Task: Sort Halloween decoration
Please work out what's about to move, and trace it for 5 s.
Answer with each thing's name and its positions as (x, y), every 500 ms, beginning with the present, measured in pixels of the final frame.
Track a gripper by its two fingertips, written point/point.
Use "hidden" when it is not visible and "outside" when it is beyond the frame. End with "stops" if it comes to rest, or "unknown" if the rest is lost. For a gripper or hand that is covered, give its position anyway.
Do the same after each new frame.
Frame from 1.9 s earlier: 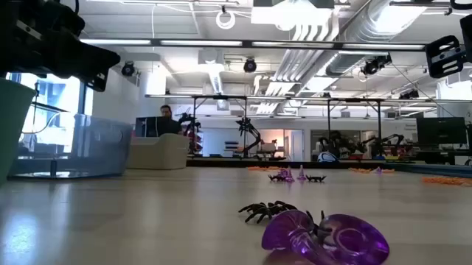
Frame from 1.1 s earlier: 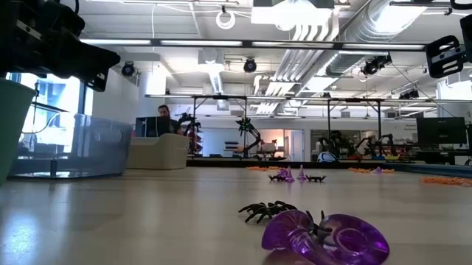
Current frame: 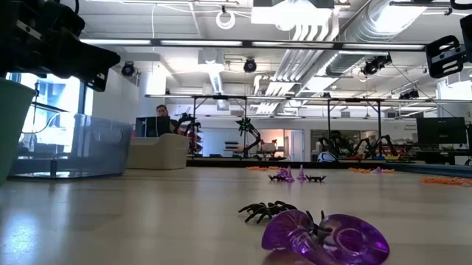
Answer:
robot's left gripper: (118, 58)/(116, 56) (123, 62)/(122, 61) (132, 73)/(132, 71) (133, 65)/(133, 64) (134, 67)/(134, 65) (133, 65)/(133, 64) (132, 49)/(131, 48) (132, 52)/(132, 50) (133, 51)/(133, 49) (129, 42)/(128, 40) (135, 58)/(135, 57)

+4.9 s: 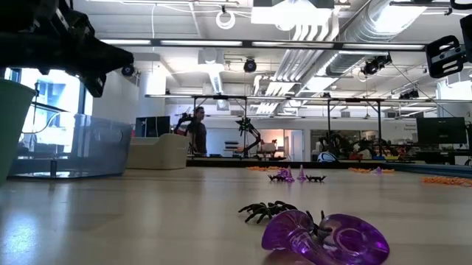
robot's left gripper: (133, 58)/(132, 57) (159, 57)/(157, 50) (216, 64)/(215, 52) (256, 119)/(260, 113) (277, 156)/(286, 157) (274, 167)/(283, 168) (275, 169)/(284, 169) (276, 169)/(285, 170) (279, 178)/(289, 179) (276, 183)/(281, 184) (278, 183)/(280, 184)

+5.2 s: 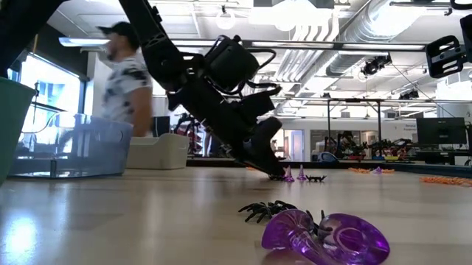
purple witch hat: (282, 173) (274, 131) (209, 94) hidden hidden hidden hidden hidden hidden hidden hidden
robot's left gripper: (277, 177)/(280, 177) (273, 130)/(275, 129) (209, 93)/(211, 93) (123, 93)/(125, 94) (75, 119)/(77, 119) (88, 110)/(96, 111) (194, 89)/(201, 84) (262, 145)/(268, 144) (292, 163)/(299, 162) (287, 173)/(295, 171) (288, 174)/(295, 171)

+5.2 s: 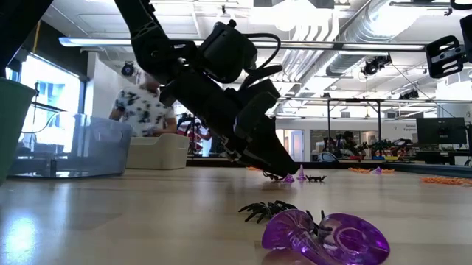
purple witch hat: (289, 175) (291, 177) (292, 176) (296, 169) (274, 138) (242, 99) (142, 80) (97, 100) (75, 131) (54, 162) (49, 170)
robot's left gripper: (289, 174)/(295, 171) (291, 173)/(292, 173) (292, 172)/(292, 172) (294, 168)/(294, 168) (293, 131)/(293, 131) (241, 93)/(241, 93) (137, 75)/(137, 75) (79, 85)/(80, 85) (100, 87)/(101, 87) (196, 72)/(198, 71) (269, 110)/(275, 106)

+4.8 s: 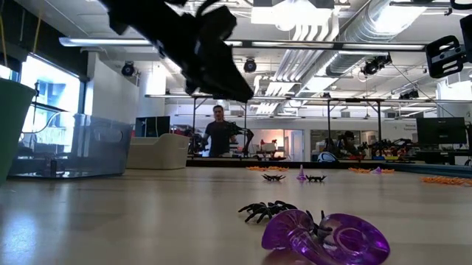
purple witch hat: (302, 174) (302, 174) (302, 174) (300, 174) (298, 174) (297, 174) (300, 174) (303, 153) (253, 114) (178, 105) (104, 118)
robot's left gripper: (249, 99)/(253, 96) (297, 142)/(305, 138) (307, 163)/(316, 161) (292, 177)/(301, 175) (294, 177)/(297, 177) (296, 177)/(296, 177) (299, 175)/(299, 175) (303, 151)/(303, 151) (267, 108)/(267, 108) (171, 97)/(171, 97) (92, 115)/(92, 115)

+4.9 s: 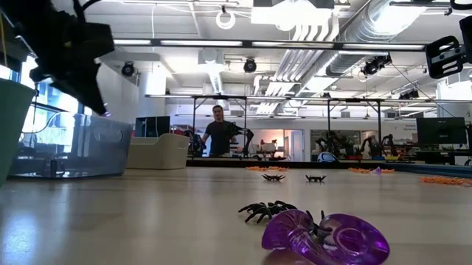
purple witch hat: (105, 113) (102, 134) (99, 155) (97, 169) stops
black toy spider: (274, 177) (274, 177) (274, 177) (274, 177) (274, 177) (274, 177) (274, 177) (275, 177) (274, 176) (232, 107) hidden
robot's left gripper: (103, 111)/(103, 111) (90, 116)/(95, 115) (162, 87)/(168, 83) (231, 126)/(236, 122) (265, 157)/(271, 156) (266, 170)/(272, 170) (270, 179)/(276, 179) (272, 183)/(275, 183) (274, 181)/(274, 181) (246, 106)/(246, 106) (77, 40)/(76, 40)

